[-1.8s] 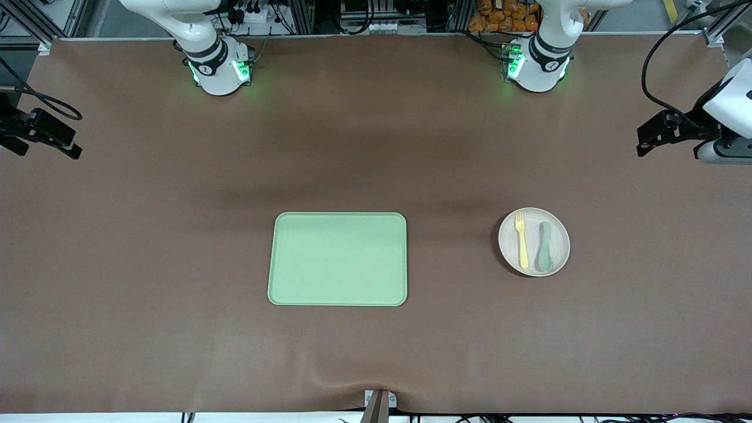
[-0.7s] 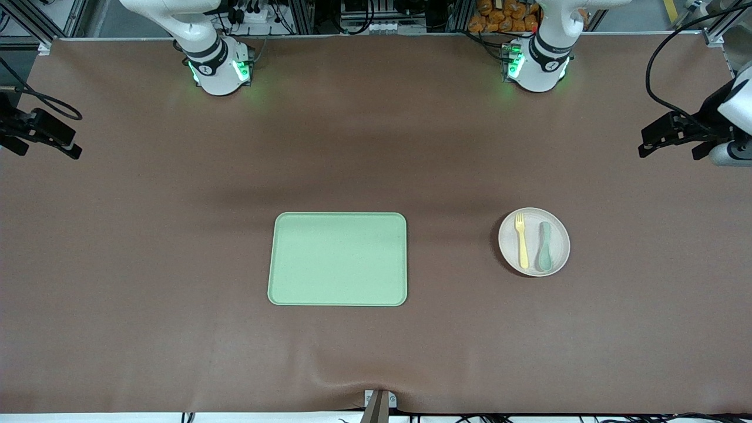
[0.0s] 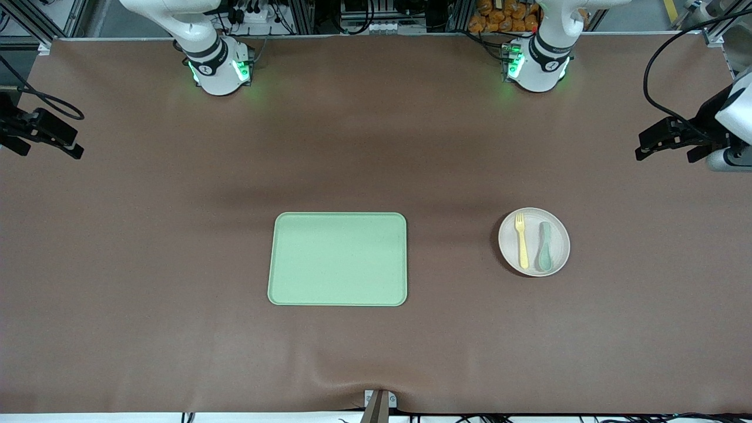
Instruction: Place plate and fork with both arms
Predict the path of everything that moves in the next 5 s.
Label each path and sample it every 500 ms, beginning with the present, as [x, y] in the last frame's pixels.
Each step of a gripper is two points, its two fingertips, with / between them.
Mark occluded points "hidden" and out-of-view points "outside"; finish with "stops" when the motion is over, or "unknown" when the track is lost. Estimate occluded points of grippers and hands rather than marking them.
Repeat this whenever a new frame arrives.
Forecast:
robot's left gripper: [639, 157]/[686, 158] [625, 175]/[667, 176] [609, 198]/[646, 197] [602, 222]/[632, 225] [579, 231]/[606, 235] [561, 234]/[581, 238] [560, 239]/[576, 241] [562, 241]/[571, 242] [559, 242]/[567, 243] stops

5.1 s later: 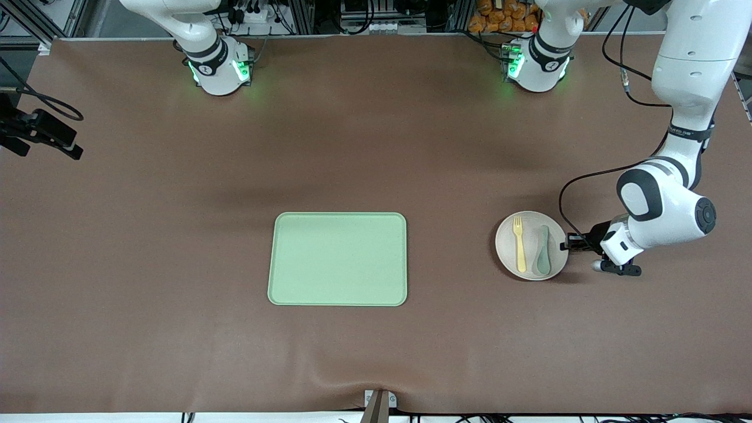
round beige plate: [531, 246] [502, 253] [473, 260] [442, 262] [408, 258] [374, 253] [368, 256] [365, 260] stops
yellow fork: [519, 244] [490, 252] [461, 259] [431, 261] [398, 257] [365, 253] [358, 256] [355, 260] stops
grey-green spoon: [544, 250] [516, 257] [488, 264] [457, 266] [423, 261] [388, 256] [382, 258] [379, 262] stops
robot's left gripper: [562, 248]/[563, 248] [553, 257]/[554, 257] [520, 263]/[522, 263] [474, 261]/[475, 261] [429, 250]/[430, 250] [405, 249]/[406, 249] [395, 253]/[396, 253] [389, 256]/[397, 256] [378, 260]/[407, 258] [443, 245]/[481, 242] [552, 237]/[591, 226]
robot's right gripper: [29, 151]/[78, 155] [29, 151]/[78, 155] [29, 151]/[78, 155] [29, 151]/[78, 155] [29, 151]/[78, 155] [29, 151]/[78, 155] [30, 153]/[79, 157] [30, 153]/[79, 157] [35, 155]/[83, 159] [78, 175]/[123, 176] [139, 188]/[180, 184]

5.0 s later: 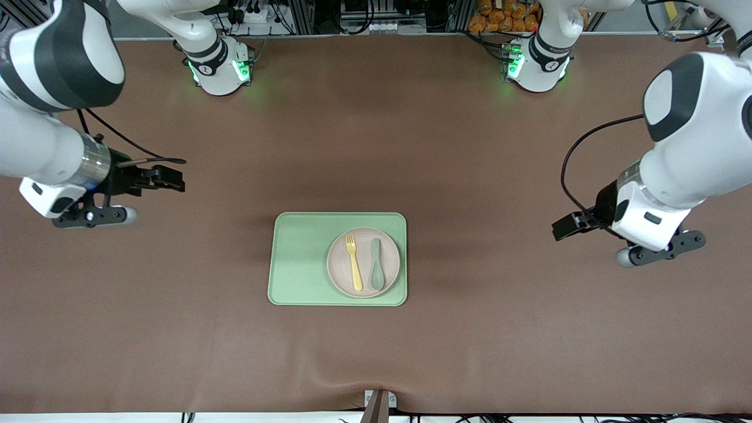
yellow fork: [354, 262] [354, 262] [354, 262] [354, 262] [354, 262] [354, 262] [354, 262] [347, 263] [330, 267] [313, 271] [303, 270]
robot's left gripper: [556, 235]/[596, 224] [595, 217]/[637, 207] [630, 195]/[676, 188] [635, 181]/[684, 177] [642, 175]/[693, 172] [638, 157]/[692, 155] [640, 157]/[694, 155] stops
robot's right gripper: [142, 190]/[182, 186] [212, 225]/[250, 220] [265, 253]/[299, 248] [315, 267]/[340, 262] [336, 267]/[358, 263] [340, 263]/[358, 260] [344, 261]/[359, 258] [345, 261]/[357, 259] [347, 260]/[352, 260] [320, 267]/[325, 267] [298, 261]/[303, 261]

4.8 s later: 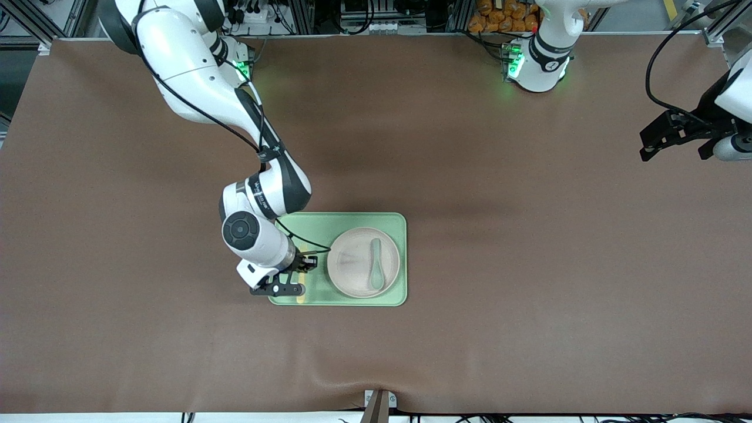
robot's right gripper: [301, 269]/[306, 269] [302, 257]/[307, 257] [305, 255]/[309, 255] [296, 256]/[311, 256] [280, 254]/[311, 254] [212, 248]/[246, 252] [133, 229]/[168, 234] [73, 196]/[115, 201] [44, 139]/[89, 144] [42, 132]/[89, 137] [39, 139]/[89, 144]

